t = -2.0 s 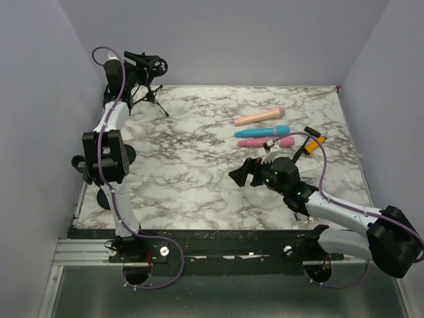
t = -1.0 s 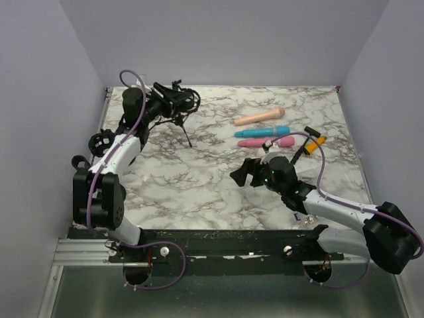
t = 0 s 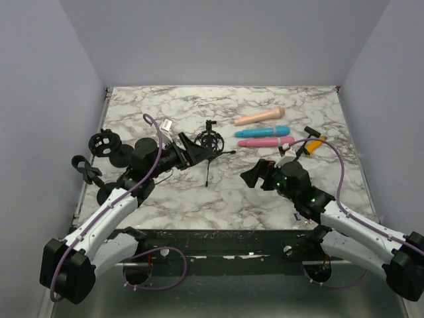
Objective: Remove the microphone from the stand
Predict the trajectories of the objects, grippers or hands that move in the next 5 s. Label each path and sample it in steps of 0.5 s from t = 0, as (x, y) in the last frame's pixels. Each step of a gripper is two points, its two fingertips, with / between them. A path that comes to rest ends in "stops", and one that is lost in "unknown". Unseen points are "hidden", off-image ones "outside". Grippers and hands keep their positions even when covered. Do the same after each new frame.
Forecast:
robot's left gripper: (202, 156)/(213, 152) (180, 156)/(196, 160) (175, 149)/(188, 145) (199, 141)/(205, 138) (204, 142)/(208, 140) (205, 146)/(209, 145) (208, 143)/(209, 143) (209, 145)/(210, 144) (206, 147)/(206, 146) (206, 143)/(205, 141) (203, 150)/(206, 142)
robot's right gripper: (242, 174)/(260, 174) (249, 175)/(267, 176) stops

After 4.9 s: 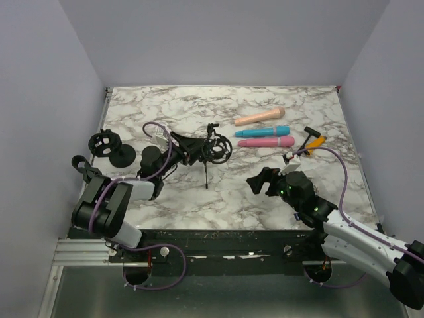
black tripod microphone stand with shock mount: (213, 151) (205, 151) (206, 150) (209, 150) (213, 147) (217, 149) (219, 154) (219, 154) (219, 157) (219, 161) (219, 161)
robot's left gripper: (205, 147)/(206, 139) (194, 155)/(205, 151) (195, 150)/(203, 150) (202, 148)/(204, 148) (208, 147)/(208, 145) (211, 151)/(211, 149) (203, 158)/(208, 153) (192, 130)/(205, 129) (200, 136)/(215, 134) (195, 139)/(212, 137) (182, 114)/(202, 120)
robot's right gripper: (248, 179)/(267, 178) (248, 178)/(267, 177) (248, 179)/(266, 178) (248, 179)/(266, 178) (247, 179)/(266, 178) (247, 180)/(266, 178) (247, 179)/(266, 178) (247, 179)/(265, 178) (247, 179)/(265, 178) (247, 180)/(265, 179) (241, 186)/(259, 184)

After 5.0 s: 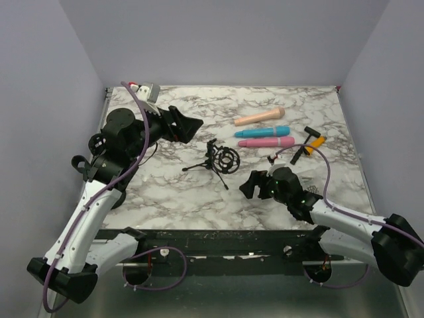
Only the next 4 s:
black tripod microphone stand with shock mount: (219, 161) (219, 161) (205, 160) (180, 148) (161, 141) (157, 144) stops
robot's left gripper: (181, 114)/(202, 120) (162, 123)/(186, 131) (153, 120)/(179, 129) (147, 120)/(174, 127) (141, 119)/(168, 124) (140, 119)/(166, 123) (142, 120)/(169, 124) (151, 128)/(176, 136) (137, 152)/(159, 167)
robot's right gripper: (241, 186)/(258, 184) (221, 188)/(234, 184) (209, 175)/(211, 174) (182, 159)/(184, 159) (167, 160)/(169, 160) (174, 174)/(188, 169) (217, 179)/(235, 174) (265, 177)/(282, 177) (303, 161)/(319, 162)

